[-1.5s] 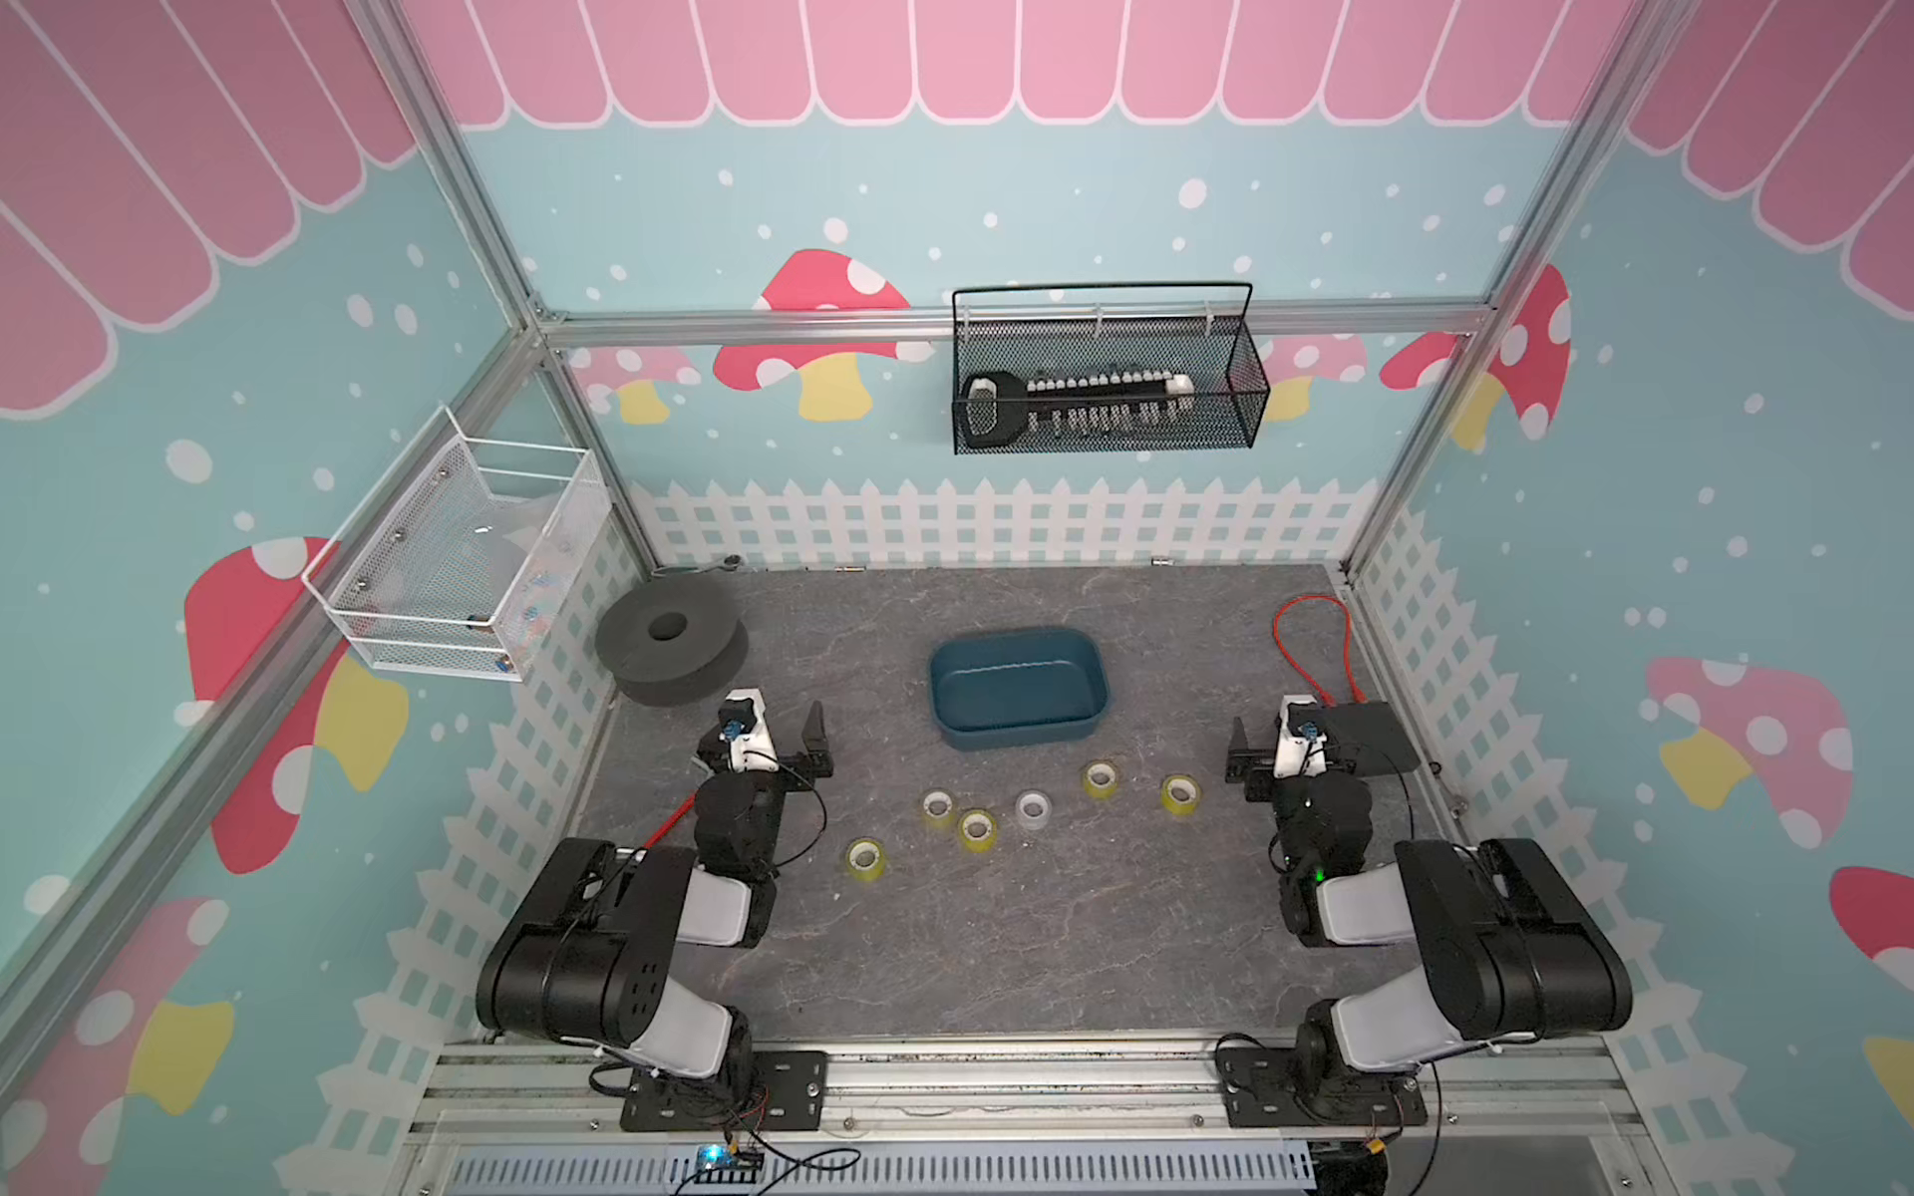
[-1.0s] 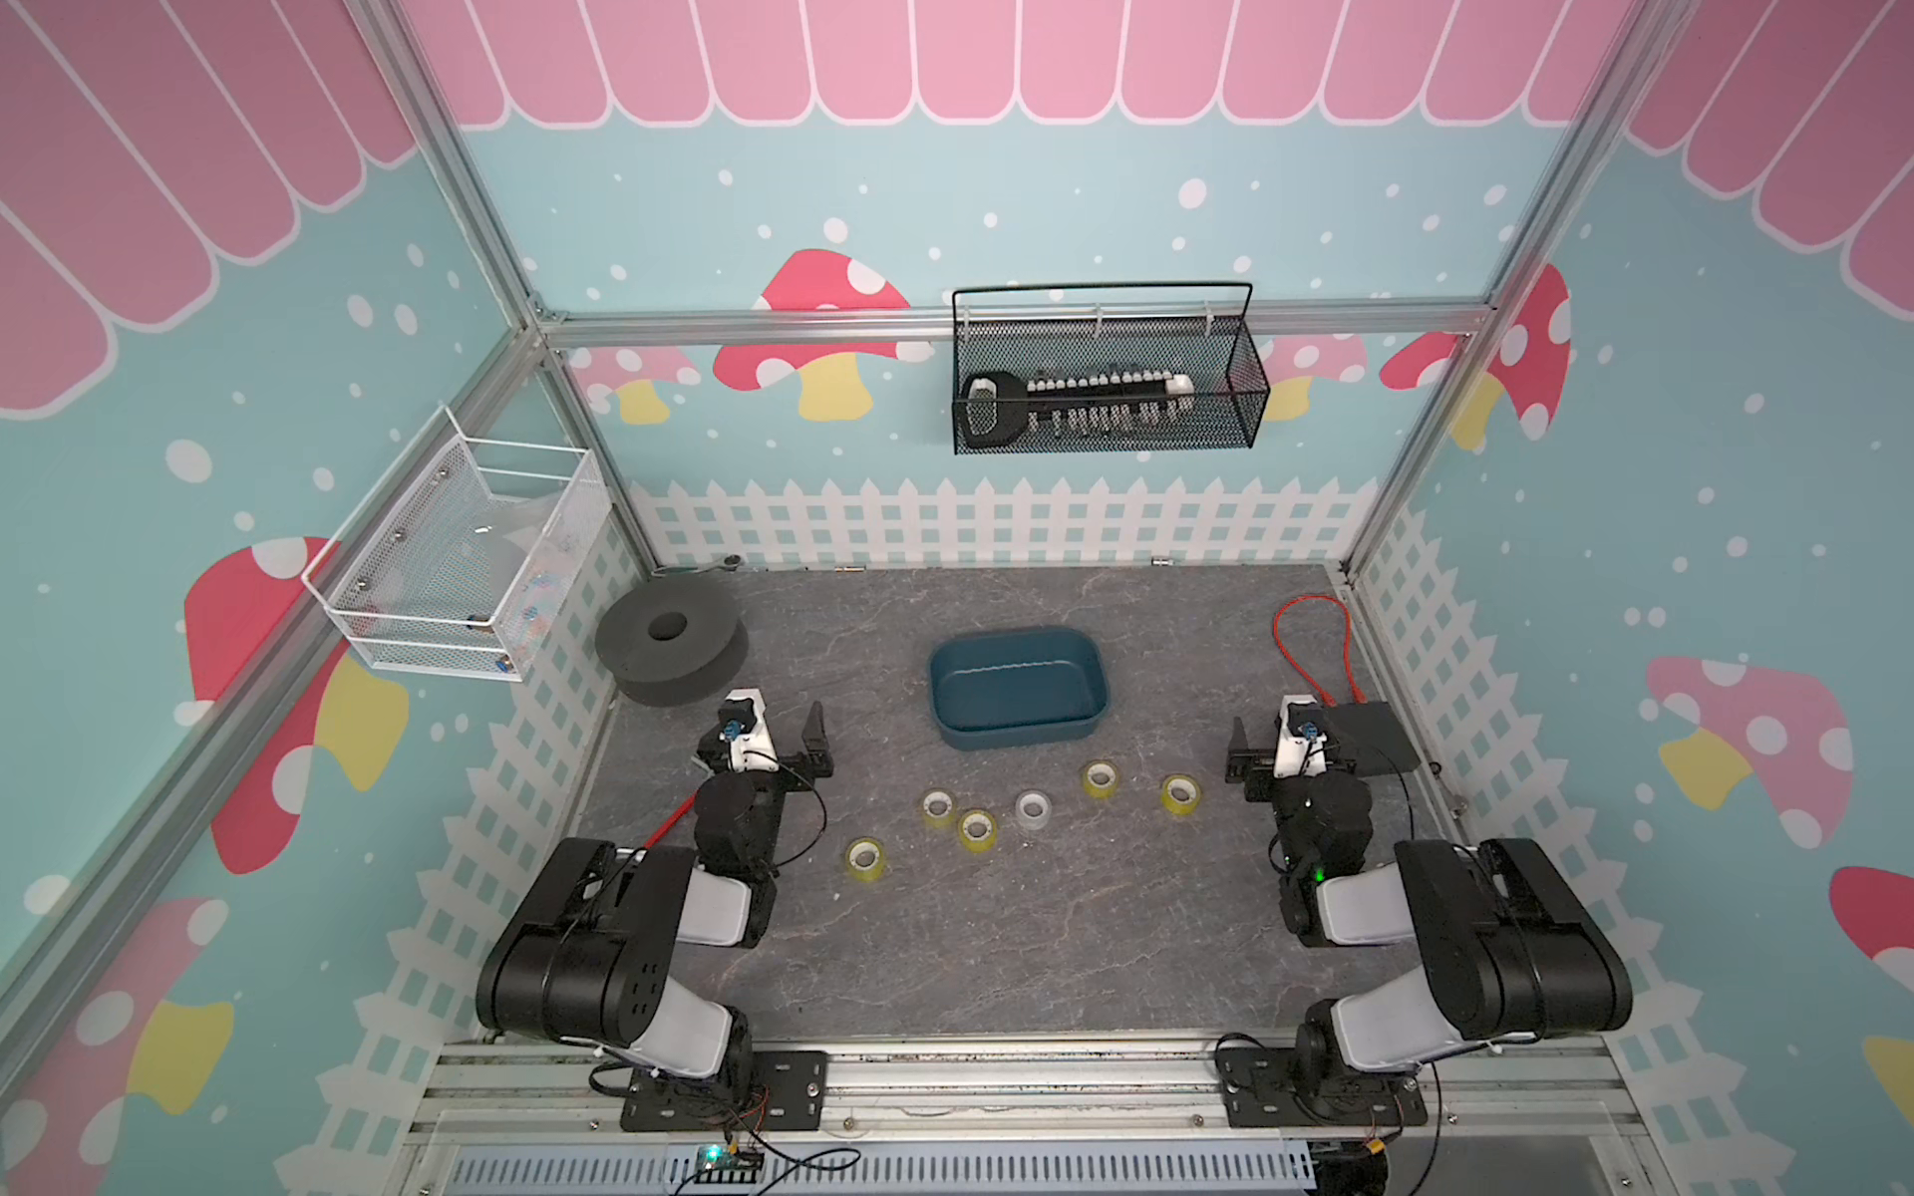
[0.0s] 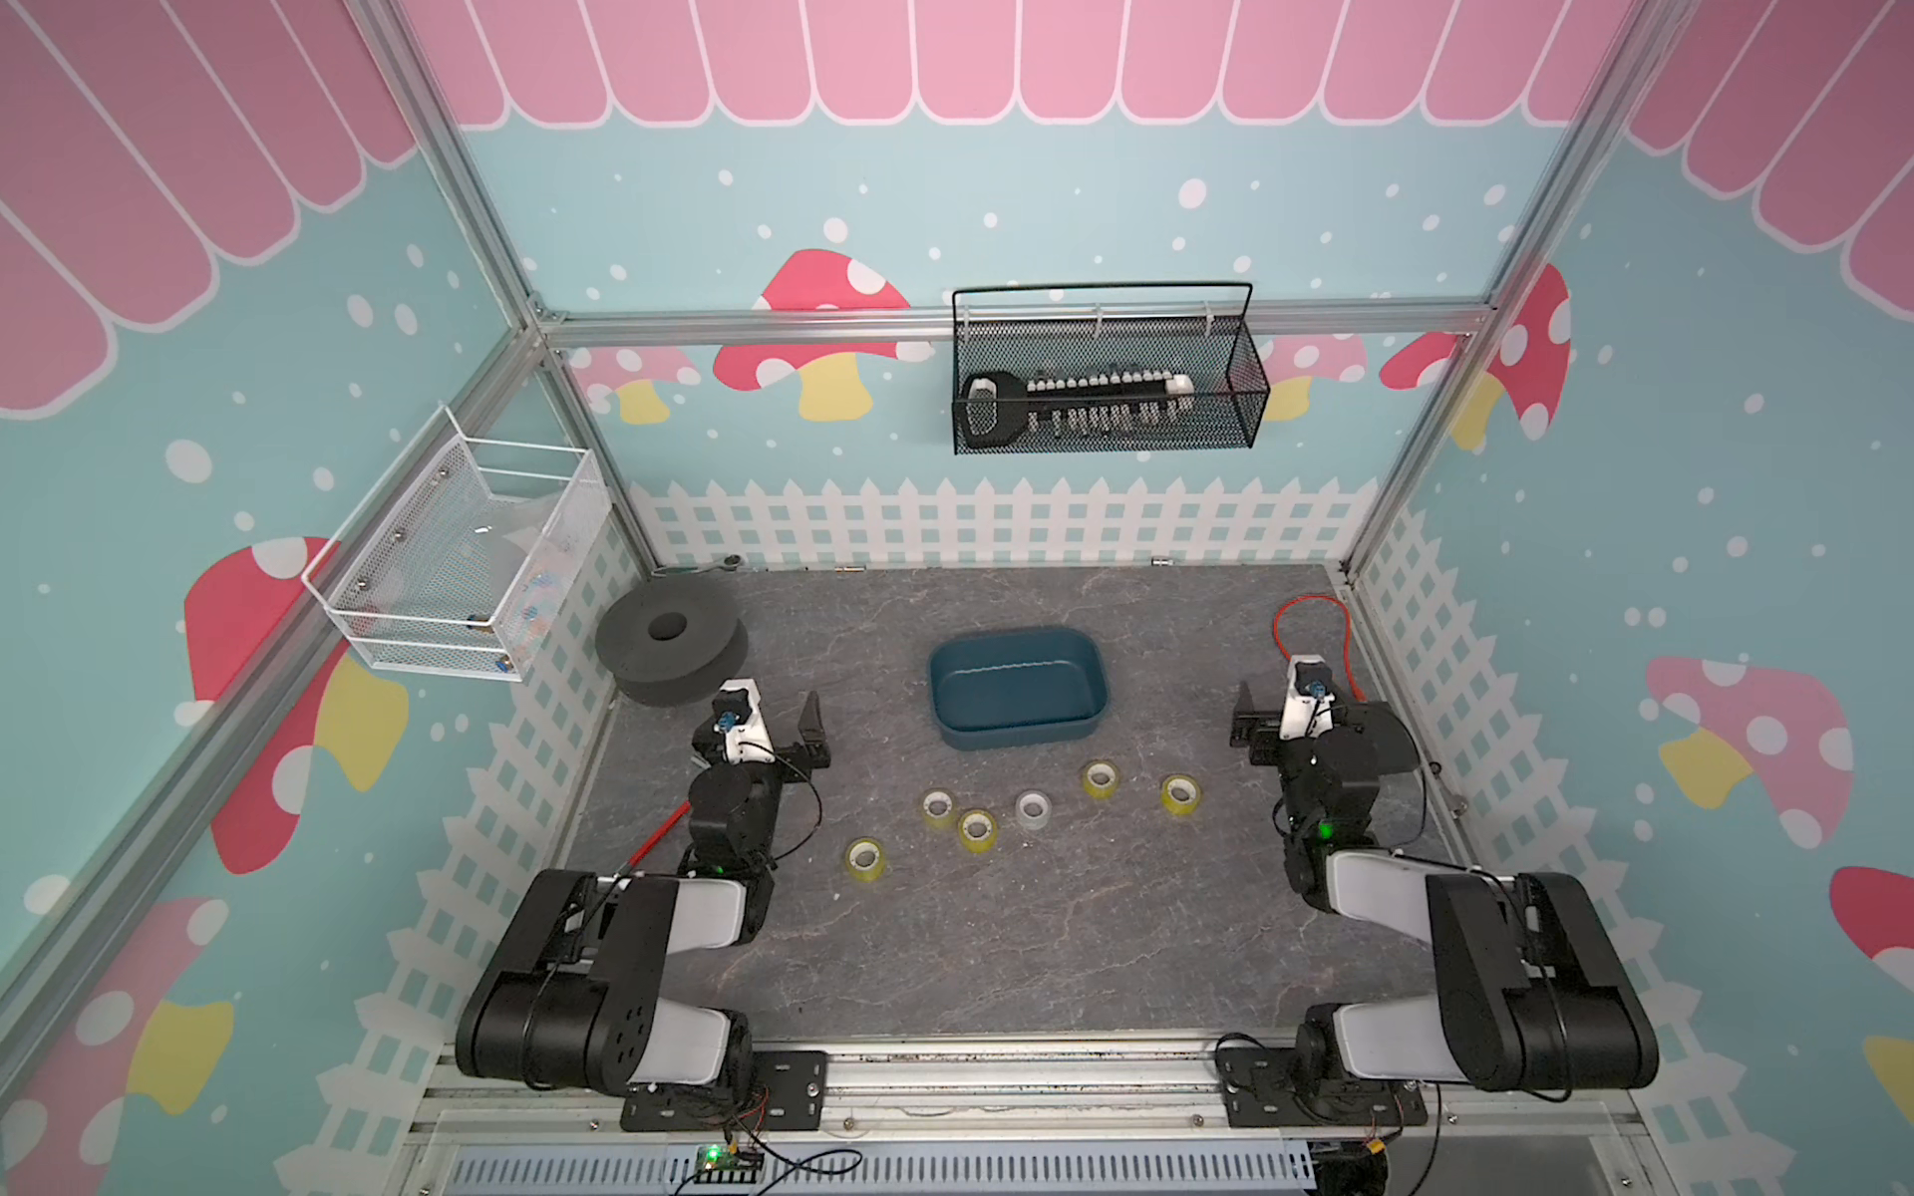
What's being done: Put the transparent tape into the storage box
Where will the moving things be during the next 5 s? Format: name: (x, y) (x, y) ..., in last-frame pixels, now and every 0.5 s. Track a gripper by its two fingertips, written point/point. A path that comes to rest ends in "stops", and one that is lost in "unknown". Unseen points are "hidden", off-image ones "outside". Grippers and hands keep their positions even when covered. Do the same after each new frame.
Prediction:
yellowish tape roll: (1181, 795) (1181, 795) (1181, 795) (1181, 795) (1181, 795) (1181, 792) (1166, 724) (1062, 646) (1041, 664) (1053, 676) (1056, 679)
robot's left gripper: (742, 700)/(815, 696) (735, 646)/(811, 637) (823, 649)/(891, 638) (865, 683)/(926, 668) (884, 684)/(944, 670) (887, 686)/(946, 673) (893, 669)/(952, 656) (898, 678)/(957, 666) stops
robot's right gripper: (1244, 685)/(1322, 686) (1244, 642)/(1314, 664) (1196, 727)/(1251, 740) (1169, 784)/(1212, 789) (1182, 791)/(1213, 795) (1189, 790)/(1193, 790) (1179, 723)/(1184, 723) (1076, 644)/(1080, 643) (1049, 659)/(1053, 658) stops

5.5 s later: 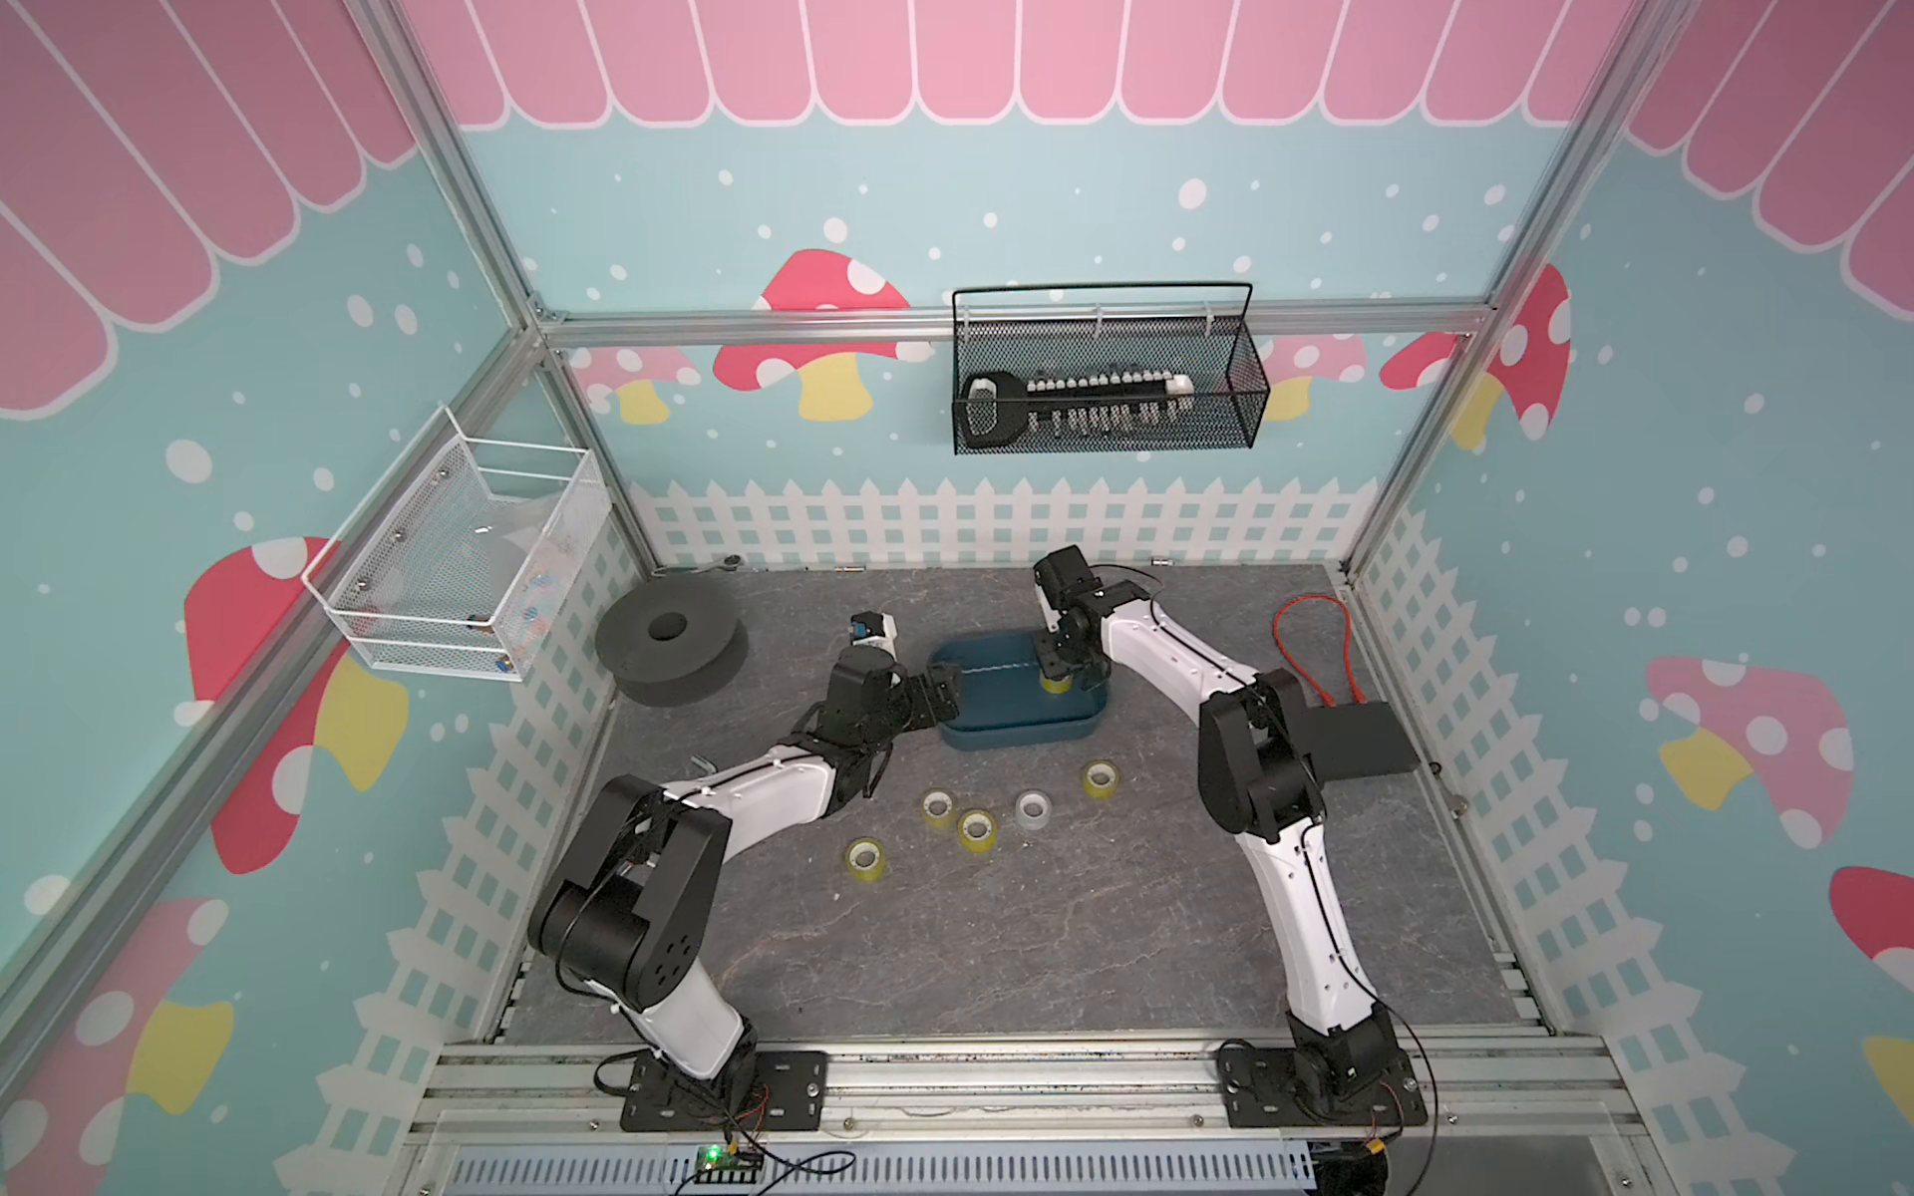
small pale tape roll: (936, 807) (936, 807) (936, 807) (936, 807) (936, 807) (936, 807) (939, 807) (943, 775) (981, 687) (1009, 674) (1012, 678)
robot's left gripper: (901, 685)/(958, 672) (887, 699)/(947, 689) (881, 779)/(935, 767) (889, 821)/(935, 813) (908, 802)/(947, 799) (904, 803)/(933, 801) (925, 803)/(937, 803) (926, 778)/(927, 778) (964, 667)/(964, 667) (1002, 664)/(1003, 664) (1001, 675)/(1001, 675)
robot's right gripper: (1056, 659)/(1069, 655) (1053, 637)/(1074, 631) (1064, 630)/(1087, 624) (1064, 637)/(1087, 633) (1065, 641)/(1087, 636) (1068, 648)/(1090, 643) (1072, 648)/(1094, 644) (1074, 647)/(1095, 643) (1067, 640)/(1097, 634) (1078, 637)/(1121, 631) (1097, 648)/(1141, 643)

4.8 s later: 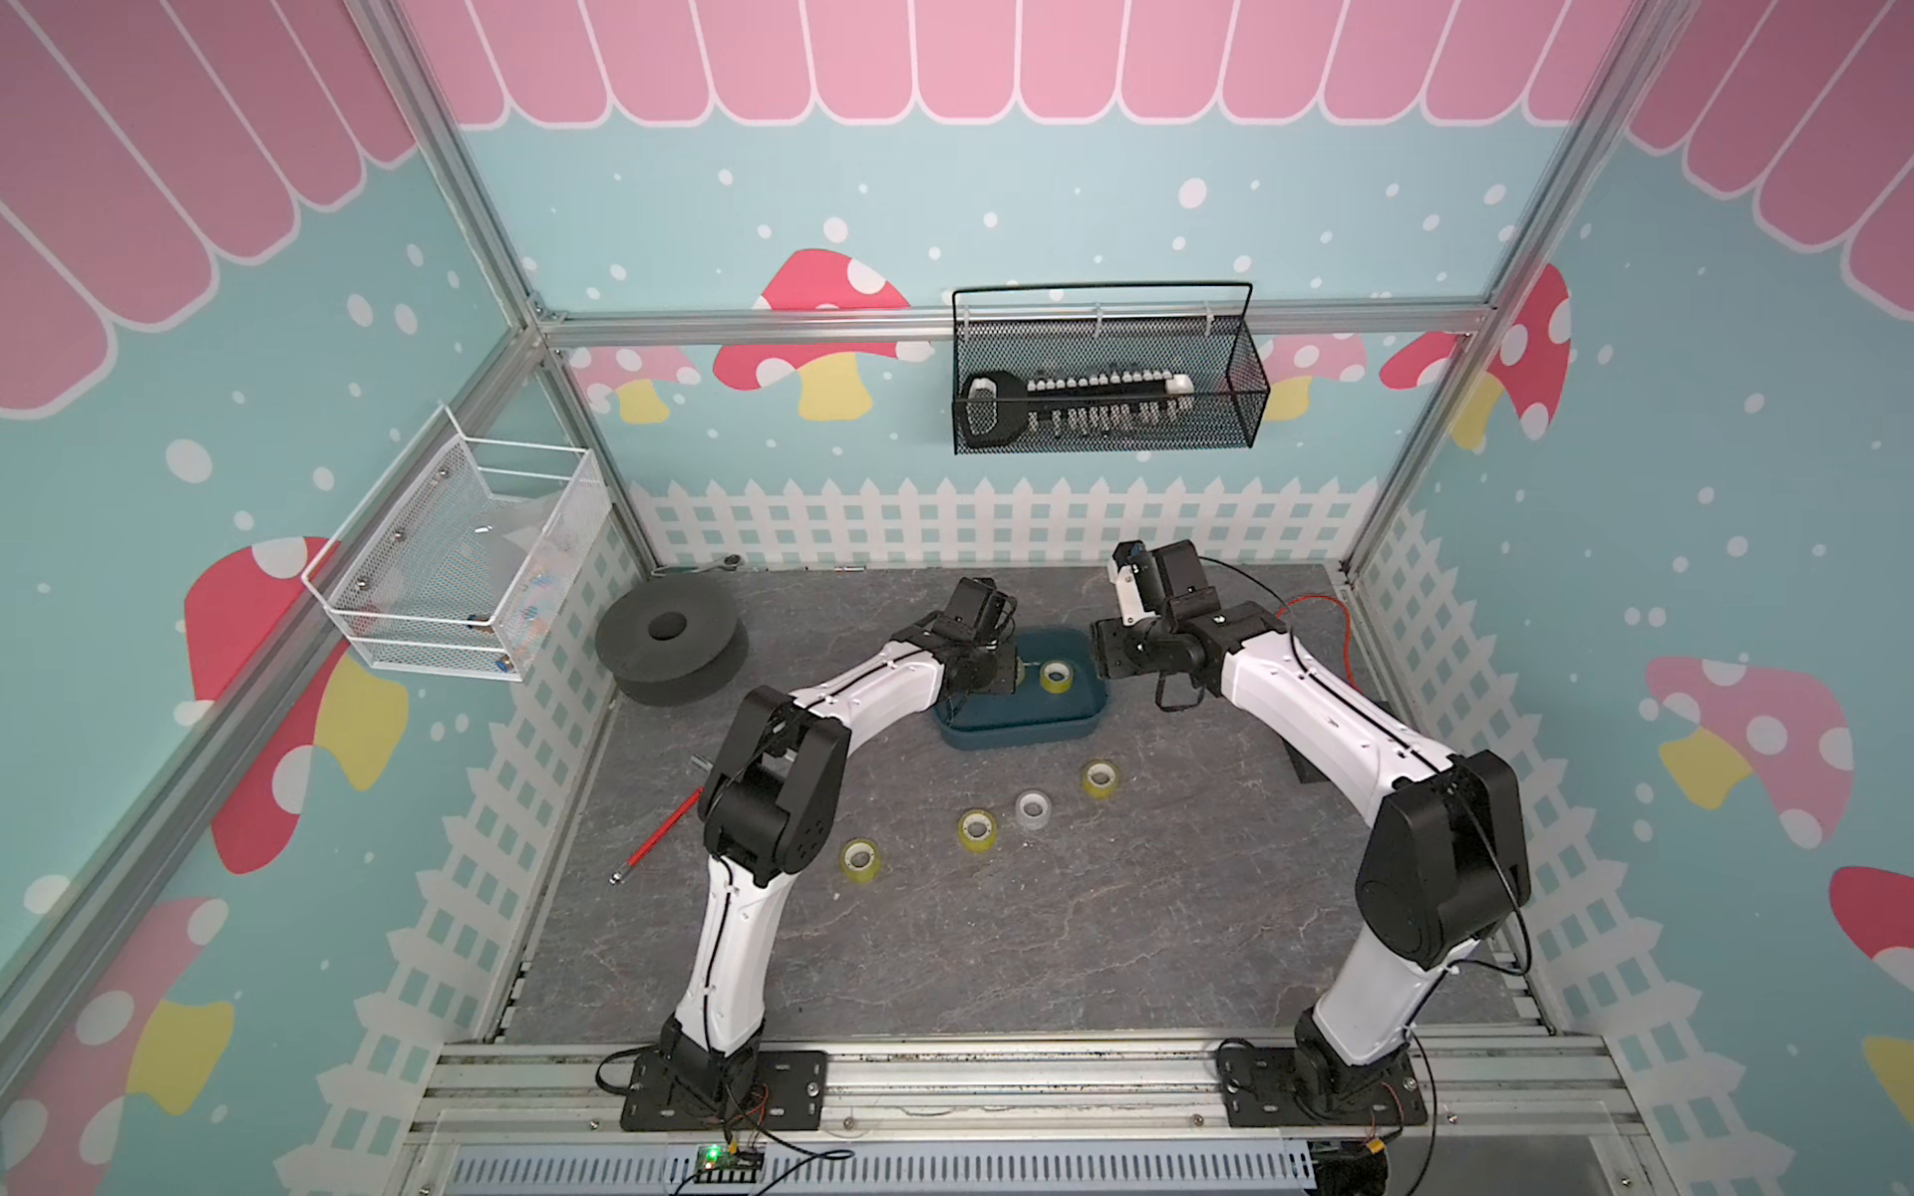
yellowish tape roll: (1101, 780) (1101, 780) (1101, 780) (1101, 780) (1101, 780) (1101, 780) (1101, 780) (1101, 780) (1101, 780) (1113, 777) (1074, 664)
robot's left gripper: (998, 669)/(999, 669) (1006, 676)/(1007, 676) (1006, 678)/(1012, 678) (997, 680)/(1016, 680) (985, 635)/(1025, 635) (939, 655)/(992, 651) (919, 703)/(971, 696) stops
robot's right gripper: (1092, 648)/(1135, 642) (1096, 647)/(1139, 642) (1095, 647)/(1138, 642) (1096, 649)/(1139, 643) (1096, 678)/(1137, 673) (1113, 766)/(1151, 762) (1099, 778)/(1132, 775) (1100, 777)/(1127, 774) (1107, 776)/(1114, 775) (1122, 771)/(1129, 770) (1085, 660)/(1091, 658)

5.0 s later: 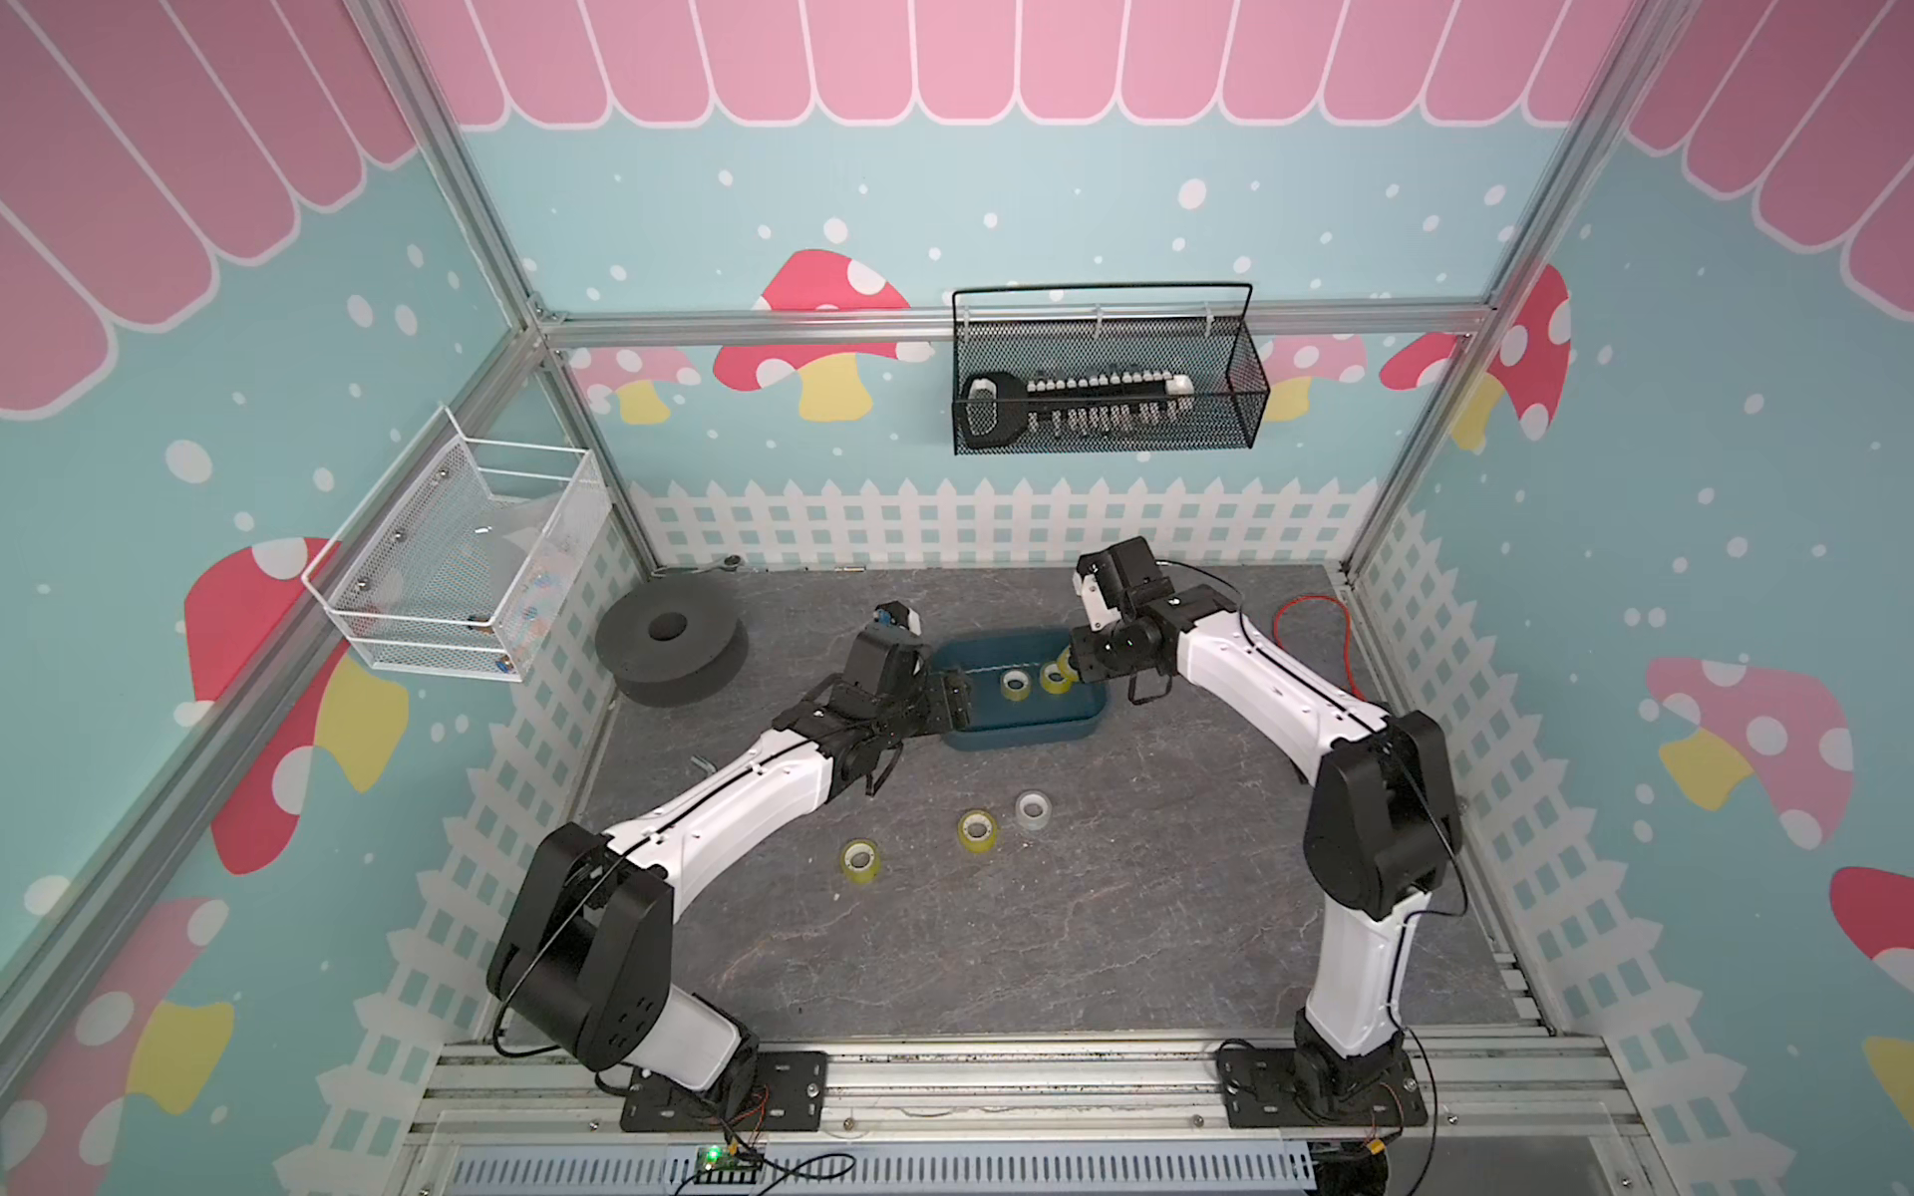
yellowish tape roll: (1074, 664) (1062, 697) (1056, 709) stops
robot's left gripper: (918, 695)/(969, 687) (910, 686)/(960, 675) (917, 684)/(967, 673) (907, 679)/(956, 667) (907, 679)/(956, 667) (907, 681)/(955, 669) (903, 681)/(952, 668) (896, 689)/(946, 677) (928, 791)/(977, 788) (938, 833)/(979, 830) (950, 823)/(983, 821)
robot's right gripper: (1085, 660)/(1091, 658) (1071, 691)/(1077, 689) (1064, 707)/(1069, 705) (1069, 706)/(1075, 704) (1068, 698)/(1075, 696) (1068, 713)/(1075, 710) (1064, 708)/(1083, 701) (1055, 672)/(1075, 666) (1042, 631)/(1070, 624) (1048, 662)/(1076, 654) (1056, 657)/(1083, 650)

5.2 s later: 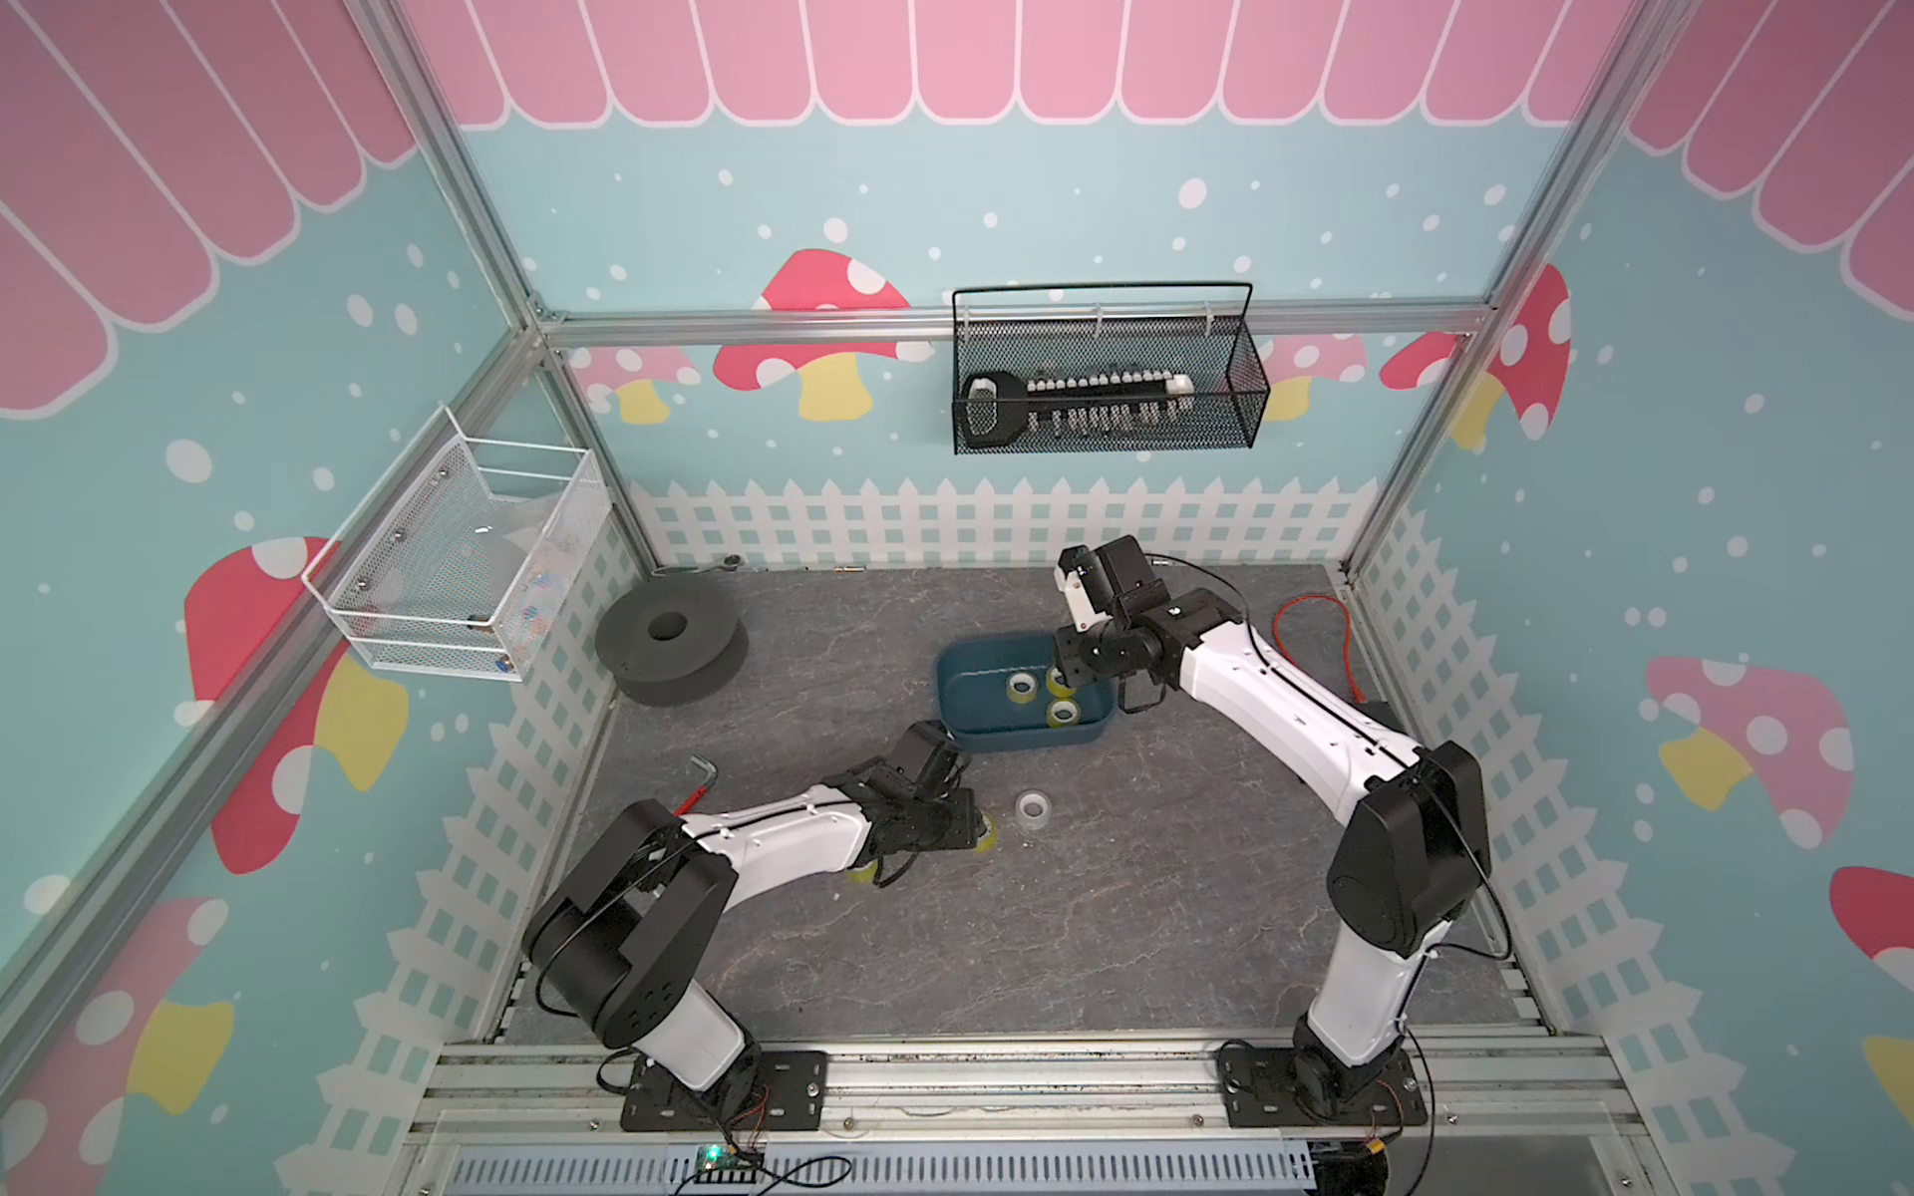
yellowish tape roll: (978, 831) (977, 829) (975, 826) (982, 775) (994, 691) (995, 657) (988, 665) (978, 674) stops
robot's left gripper: (950, 826)/(980, 823) (956, 827)/(974, 826) (963, 825)/(964, 825) (966, 789)/(969, 788) (987, 651)/(989, 651) (979, 645)/(981, 645) (974, 671)/(976, 671) (964, 671)/(966, 670) (966, 683)/(967, 682) stops
robot's right gripper: (1057, 660)/(1084, 653) (1059, 668)/(1086, 661) (1061, 666)/(1088, 659) (1060, 661)/(1087, 654) (1056, 634)/(1083, 628) (1083, 621)/(1111, 617) stops

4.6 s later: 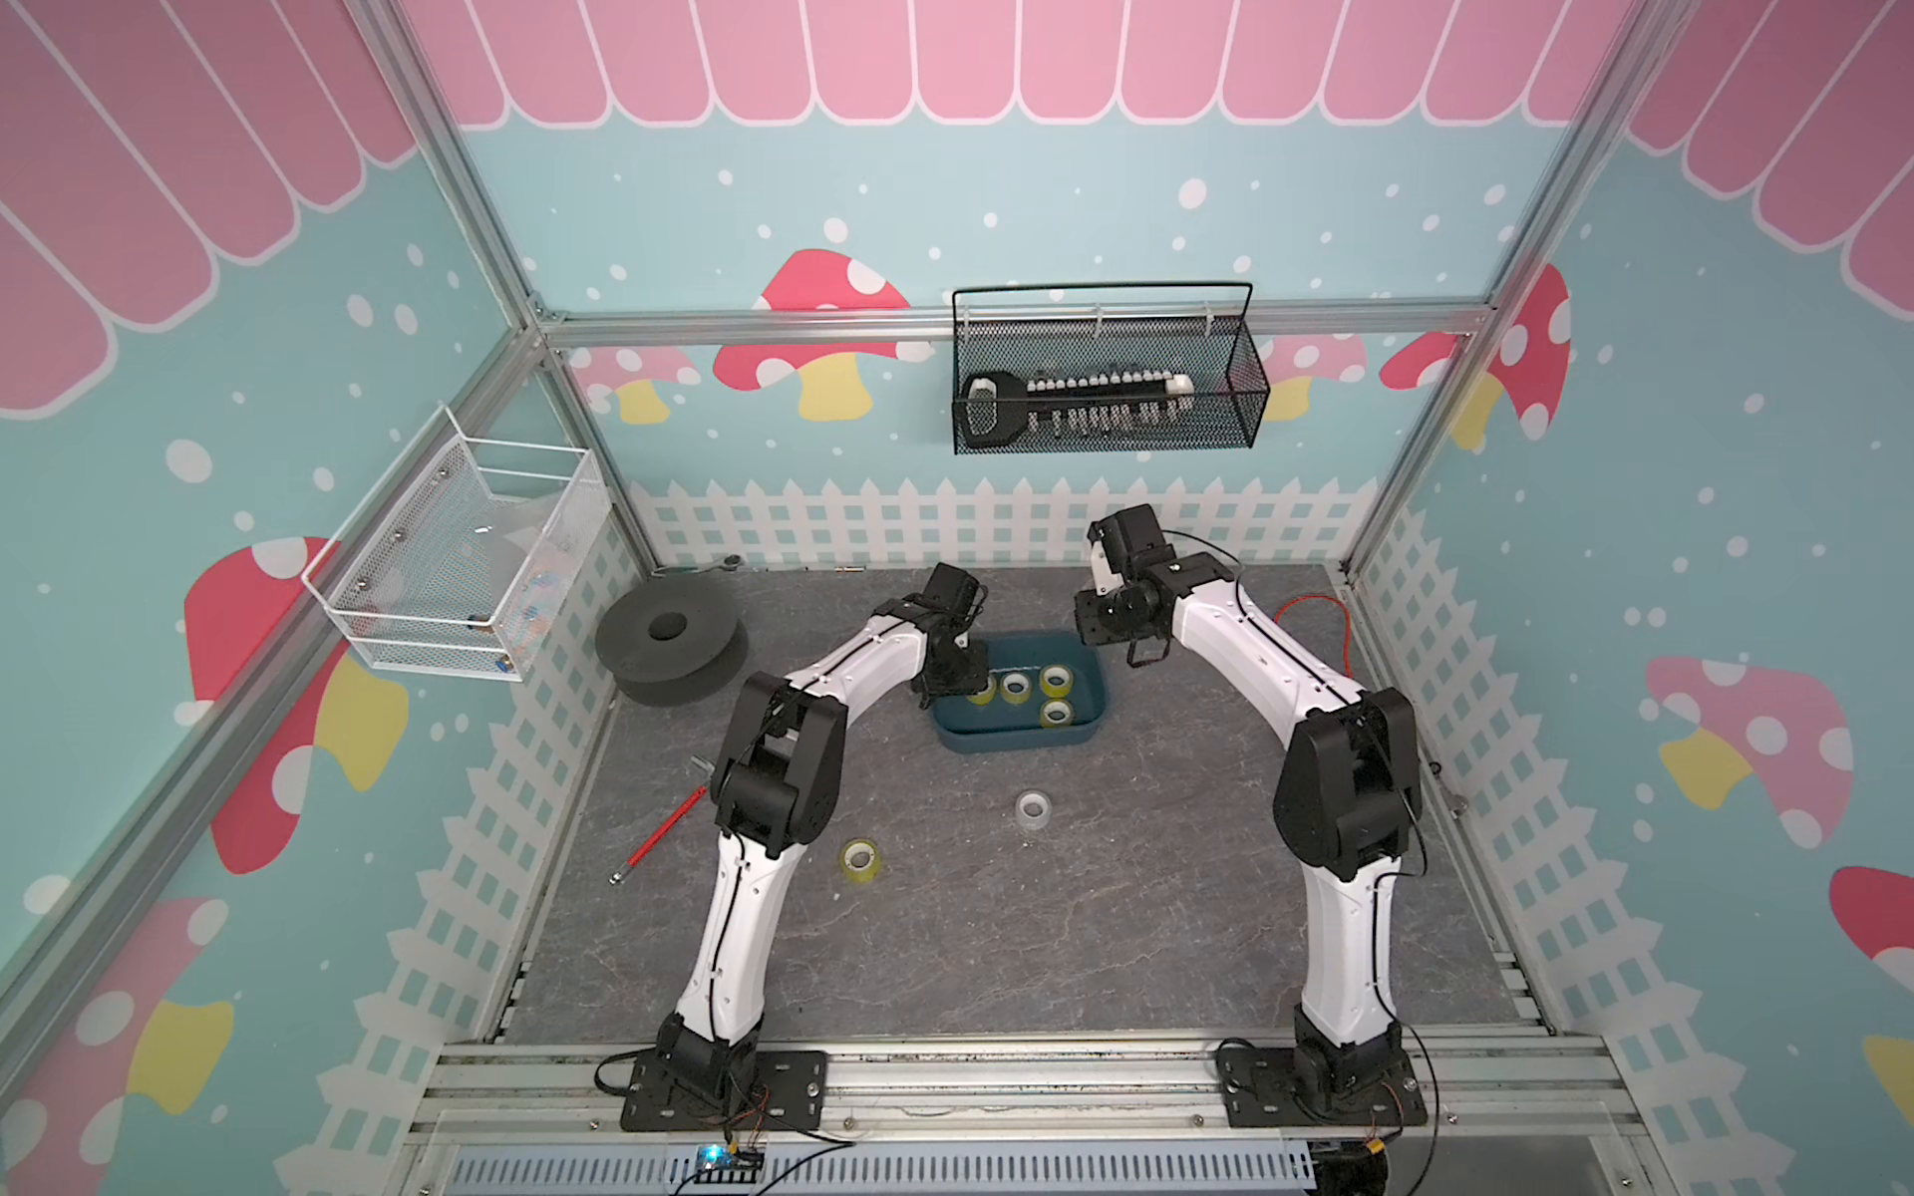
robot's left gripper: (962, 684)/(974, 683) (957, 682)/(976, 681) (954, 606)/(983, 603) (927, 696)/(969, 692) (905, 736)/(953, 729) stops
robot's right gripper: (1080, 626)/(1107, 623) (1080, 628)/(1107, 625) (1072, 644)/(1100, 639) (1033, 757)/(1059, 745) (1025, 837)/(1050, 822) (1035, 813)/(1061, 800) (1030, 805)/(1053, 793) (1031, 810)/(1050, 800) (1026, 804)/(1043, 795) (1032, 812)/(1049, 803) (1042, 805)/(1047, 803)

